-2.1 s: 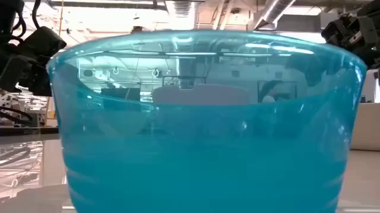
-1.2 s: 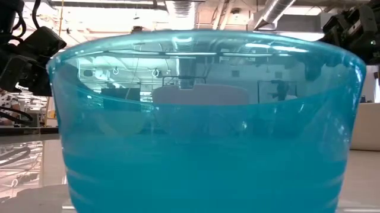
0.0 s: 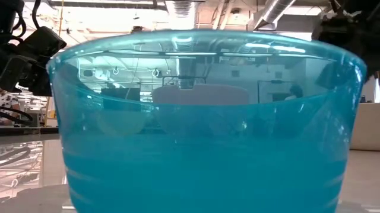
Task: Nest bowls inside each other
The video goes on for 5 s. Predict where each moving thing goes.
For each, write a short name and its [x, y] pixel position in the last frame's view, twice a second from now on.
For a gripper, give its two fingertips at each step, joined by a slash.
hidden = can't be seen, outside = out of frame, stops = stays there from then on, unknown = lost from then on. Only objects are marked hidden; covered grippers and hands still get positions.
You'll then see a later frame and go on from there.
beige bowl: [366, 127] [366, 127] [322, 96] [278, 65] [234, 34] [217, 70] [201, 105] hidden hidden hidden hidden
robot's left gripper: [92, 94]/[88, 96] [92, 94]/[88, 96] [92, 94]/[88, 96] [92, 94]/[88, 96] [92, 94]/[88, 96] [92, 93]/[88, 96] [94, 89]/[91, 87] [101, 69]/[98, 67] [106, 87]/[107, 91] [115, 104]/[115, 106] [133, 126]/[133, 126]
robot's right gripper: [351, 86]/[336, 99] [371, 142]/[359, 146] [309, 107]/[308, 107] [269, 67]/[269, 67] [241, 18]/[240, 18] [205, 79]/[204, 79] [205, 106]/[204, 106] [209, 69]/[201, 73] [225, 42]/[219, 51] [249, 56]/[243, 61] [276, 67]/[272, 64]

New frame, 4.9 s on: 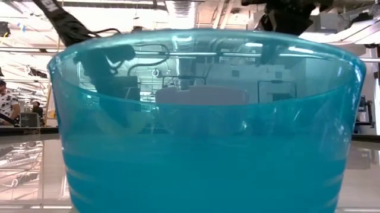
pale peach bowl: [122, 122] [143, 93] [166, 83] [189, 85] [204, 83] [202, 91] [202, 91] [202, 91] [202, 92] stops
robot's left gripper: [127, 126]/[127, 127] [150, 96]/[150, 96] [162, 36]/[162, 36] [188, 76]/[188, 77] [194, 81]/[193, 81] [201, 58]/[190, 55] [184, 53]/[182, 53] [187, 60]/[187, 60] [195, 49]/[195, 49] [188, 68]/[188, 68] [179, 71]/[179, 71]
robot's right gripper: [269, 65]/[264, 65] [305, 87]/[301, 81] [307, 97]/[307, 98] [305, 89]/[304, 93] [308, 88]/[306, 92] [313, 83]/[309, 88] [315, 79]/[310, 85] stops

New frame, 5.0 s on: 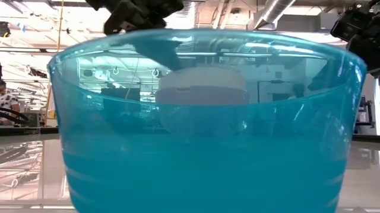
large pink bowl: [202, 112] [202, 112] [202, 112] [202, 112] [202, 112] [202, 112] [202, 112] [202, 112] [202, 112] [200, 112] [194, 113]
pale peach bowl: [202, 95] [202, 96] [202, 96] [202, 96] [202, 96] [202, 96] [202, 96] [202, 96] [202, 96] [200, 96] [195, 94]
small orange bowl: hidden hidden hidden hidden hidden hidden hidden [74, 56] [191, 51] [207, 75] hidden
robot's left gripper: [179, 71]/[179, 71] [92, 76]/[92, 76] [45, 78]/[21, 72] outside [18, 106]/outside outside outside [134, 60]/[133, 60] [191, 60]/[191, 60] [209, 102]/[209, 102] [195, 103]/[195, 102]

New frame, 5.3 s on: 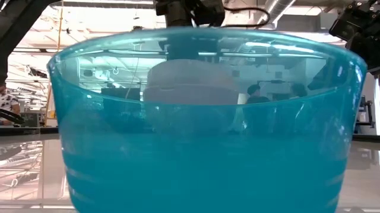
translucent blue bowl: [205, 127] [205, 127] [205, 127] [205, 127] [225, 95] [233, 81] [224, 94] [213, 108] [202, 122] [191, 85] [181, 17]
robot's left gripper: [189, 93]/[188, 92] [197, 84]/[192, 81] [182, 16]/[172, 4] [136, 3]/outside [114, 15]/outside outside outside stops
robot's right gripper: [315, 78]/[309, 85] [313, 92]/[307, 97] outside/[317, 24] outside/[284, 25] outside/[278, 75] [261, 188]/[251, 185] [286, 170]/[258, 164] [343, 121]/[238, 128] [213, 129]/[200, 124] [202, 42]/[201, 42] outside

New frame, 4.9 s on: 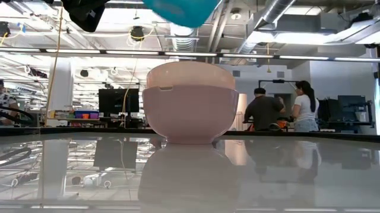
robot's left gripper: outside outside outside outside outside outside [71, 33]/[50, 20] [70, 40]/[46, 27] [89, 42]/[73, 30] [96, 60]/[82, 49] [97, 72]/[86, 63]
robot's right gripper: outside [188, 64]/[187, 64] [191, 88]/[190, 87] [191, 69]/[190, 68] [220, 17]/[217, 21] outside [338, 16]/[329, 24] [340, 31]/[330, 40] [318, 30]/[307, 37] [301, 47]/[292, 52] [300, 54]/[291, 59]

